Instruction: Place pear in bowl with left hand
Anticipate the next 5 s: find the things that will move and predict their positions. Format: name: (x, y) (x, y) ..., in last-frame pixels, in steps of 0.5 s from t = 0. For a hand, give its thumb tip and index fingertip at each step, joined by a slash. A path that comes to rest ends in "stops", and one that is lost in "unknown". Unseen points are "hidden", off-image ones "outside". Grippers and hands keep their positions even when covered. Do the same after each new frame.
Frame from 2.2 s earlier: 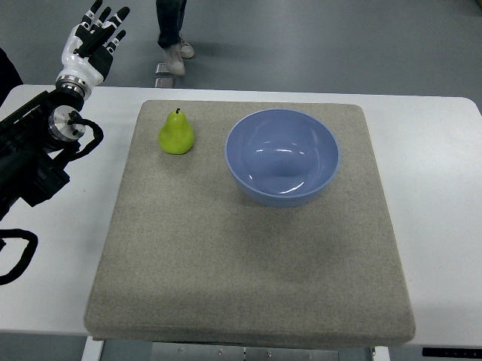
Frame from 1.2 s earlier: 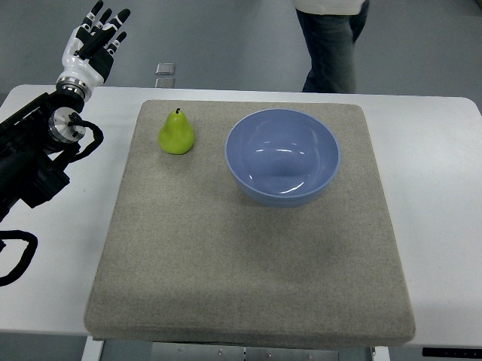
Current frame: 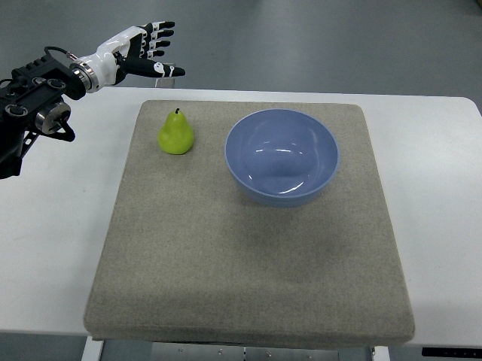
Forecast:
green pear: (176, 134) (176, 134) (176, 134) (176, 134) (176, 134) (177, 134) (176, 132) (180, 121) (189, 102) (226, 67) (254, 93)
black and white robot hand: (184, 72)/(173, 24) (166, 112)/(191, 58) (165, 133)/(200, 87) (174, 146)/(213, 106) (170, 152)/(208, 114) (169, 153)/(201, 123) (170, 152)/(196, 127) (175, 141)/(199, 117) (183, 124)/(207, 99) (220, 91)/(247, 63) (245, 117)/(276, 90)

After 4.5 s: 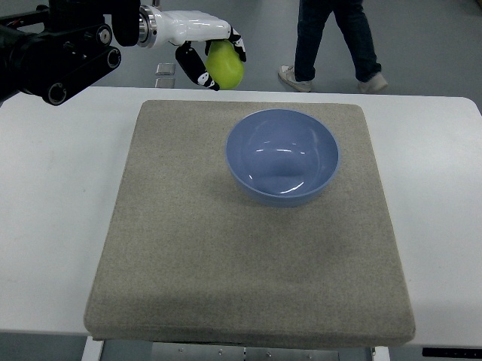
green pear: (224, 65) (252, 91) (280, 117) (282, 131) (279, 142) (276, 153) (271, 165) (272, 172) (276, 173) stops
black and white robot hand: (218, 89)/(245, 61) (243, 115)/(274, 88) (268, 141)/(303, 115) (270, 154)/(306, 129) (267, 164)/(302, 140) (264, 174)/(299, 150) (262, 170)/(308, 137) (248, 144)/(294, 100) (222, 96)/(249, 43) (203, 60)/(202, 6) (194, 47)/(184, 7)

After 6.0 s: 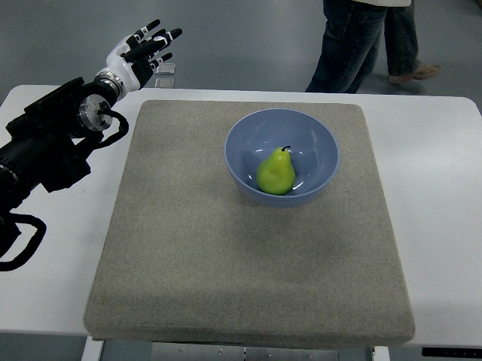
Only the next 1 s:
black and white robot hand: (181, 31)/(159, 21) (180, 28)/(158, 19) (184, 23)/(164, 12)

